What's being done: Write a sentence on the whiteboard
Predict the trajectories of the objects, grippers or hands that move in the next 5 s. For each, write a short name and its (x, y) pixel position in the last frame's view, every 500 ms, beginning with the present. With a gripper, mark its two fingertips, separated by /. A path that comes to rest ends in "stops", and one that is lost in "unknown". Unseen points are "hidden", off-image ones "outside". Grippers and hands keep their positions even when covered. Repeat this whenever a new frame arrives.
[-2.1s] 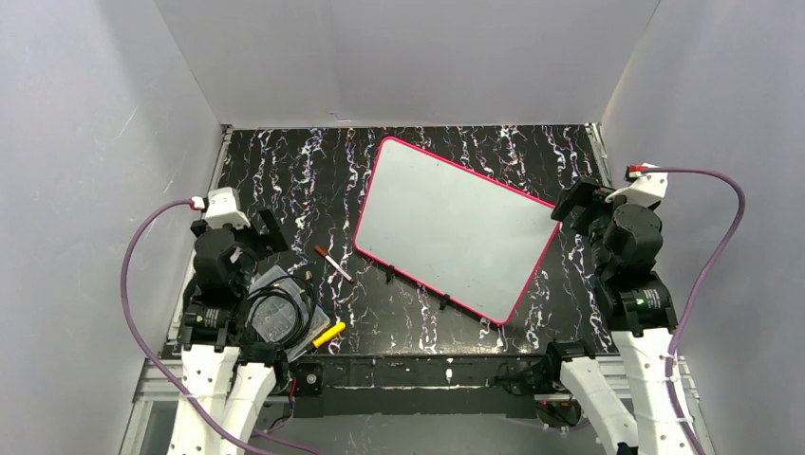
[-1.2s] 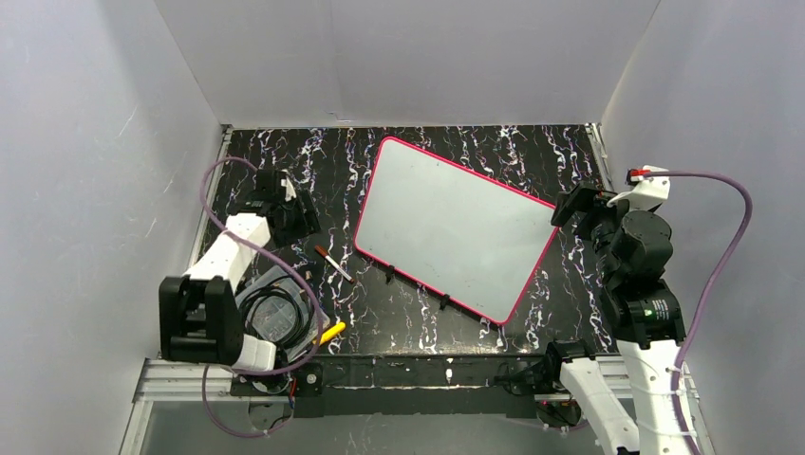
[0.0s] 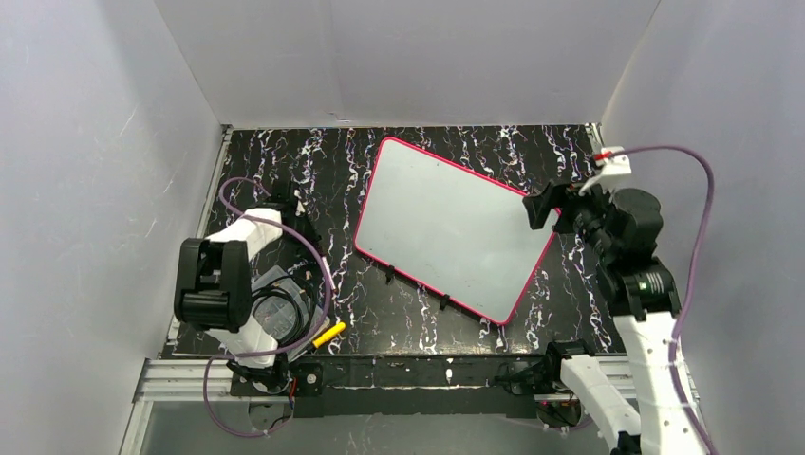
white marker: (327, 270) (333, 247) (342, 244) (341, 241) (340, 240) (340, 245) (347, 256) (372, 260) (397, 246) (407, 242) (416, 238)
red-brown marker cap: (320, 249) (320, 223) (326, 216) (324, 215) (323, 219) (324, 228) (315, 225) (308, 230) (319, 253) (328, 264) (330, 263)
robot's left gripper: (321, 253)/(322, 252) (322, 220)/(323, 219) (327, 220)/(328, 219) (327, 219)/(328, 218) (325, 225)/(329, 217) (328, 225)/(330, 221) (325, 228)/(327, 225) (296, 199)/(298, 196) (321, 252)/(324, 249) (313, 264)/(335, 252) (327, 265)/(354, 260)
robot's right gripper: (525, 196)/(562, 193) (481, 178)/(509, 170) (356, 246)/(374, 230) (334, 256)/(347, 245) (332, 241)/(334, 240) (335, 251)/(337, 250) (335, 257)/(337, 256) (375, 286)/(377, 285) (397, 260)/(399, 259) (405, 258)/(407, 257) (415, 251)/(417, 250)

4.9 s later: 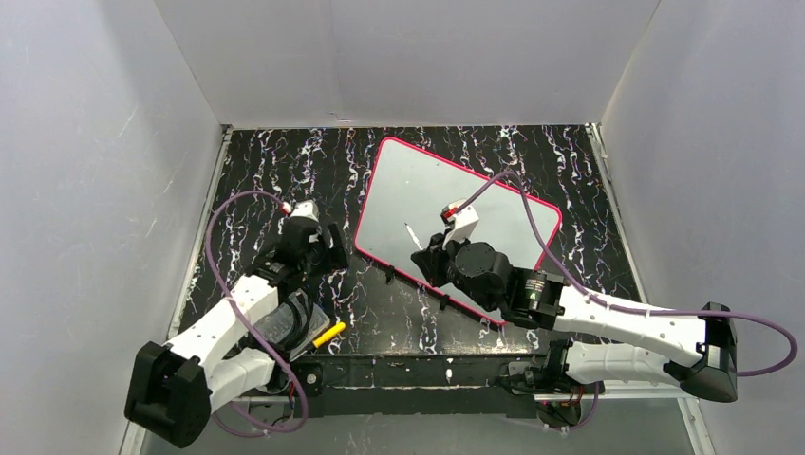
pink-framed whiteboard: (453, 229) (453, 229) (453, 229) (452, 226) (429, 227) stops
robot's left gripper: (321, 262)/(349, 255) (363, 279)/(386, 282) (380, 274)/(395, 278) (388, 274)/(391, 275) (370, 285)/(374, 285) (376, 290)/(380, 289) (383, 298)/(391, 297) (383, 299)/(409, 297) (333, 239)/(368, 243) (320, 190)/(344, 194) (325, 173)/(335, 173)

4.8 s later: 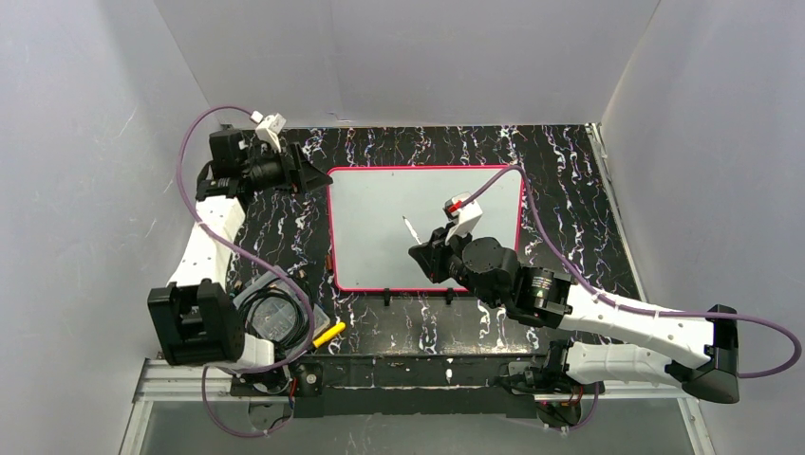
white marker: (414, 234) (412, 235) (411, 236) (404, 236) (381, 233) (358, 230) (356, 230) (357, 233) (359, 244) (358, 241) (354, 230)
robot's left gripper: (317, 178)/(332, 178) (332, 174)/(336, 174) (333, 197)/(334, 197) (336, 217)/(338, 218) (337, 220)/(339, 221) stops
robot's right gripper: (412, 248)/(415, 247) (412, 248)/(414, 247) (412, 249)/(414, 248) (406, 254)/(408, 253) (379, 248)/(381, 247) (360, 242)/(363, 241) (357, 242)/(359, 241) (360, 246)/(362, 244) (362, 260)/(364, 259) (361, 252)/(363, 250) (357, 244)/(359, 243)

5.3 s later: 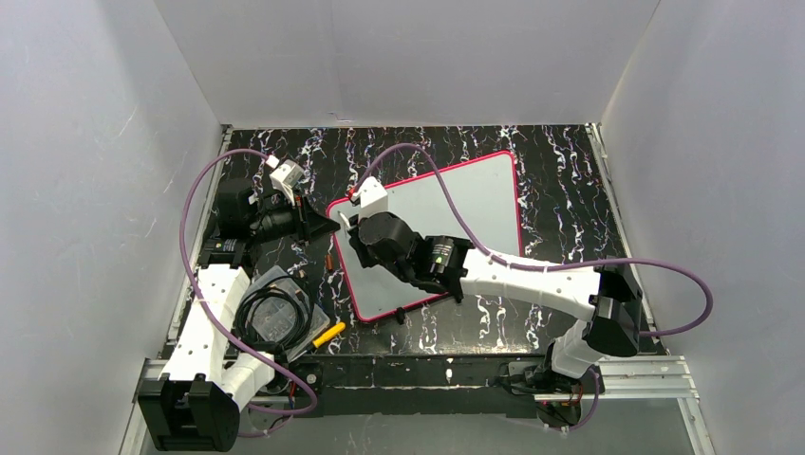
white marker: (351, 229) (353, 231) (358, 233) (359, 238) (357, 240) (362, 243) (361, 249) (357, 254) (369, 247) (368, 244) (364, 242)
robot's right gripper: (353, 239)/(355, 238) (358, 241)/(360, 240) (365, 245)/(367, 244) (362, 252)/(364, 251) (361, 253)/(364, 252) (369, 258)/(371, 257) (365, 263)/(367, 262) (361, 266)/(363, 265) (373, 258)/(375, 256) (373, 258)/(375, 257) (368, 253)/(371, 251)

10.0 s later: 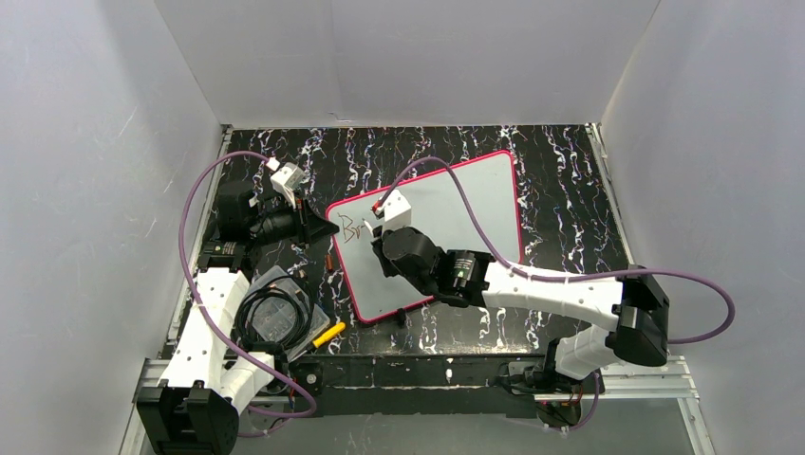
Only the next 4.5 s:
white marker: (374, 235) (370, 234) (373, 241) (376, 248) (379, 243) (384, 233) (384, 228) (385, 225) (390, 222) (392, 232)
robot's right gripper: (376, 246)/(378, 244) (374, 246)/(376, 244) (376, 254)/(378, 253) (379, 260)/(381, 259) (383, 256)/(385, 254) (386, 243)/(388, 242) (387, 239)/(389, 238) (389, 237)/(391, 235) (393, 233)/(395, 232) (395, 245)/(397, 243)

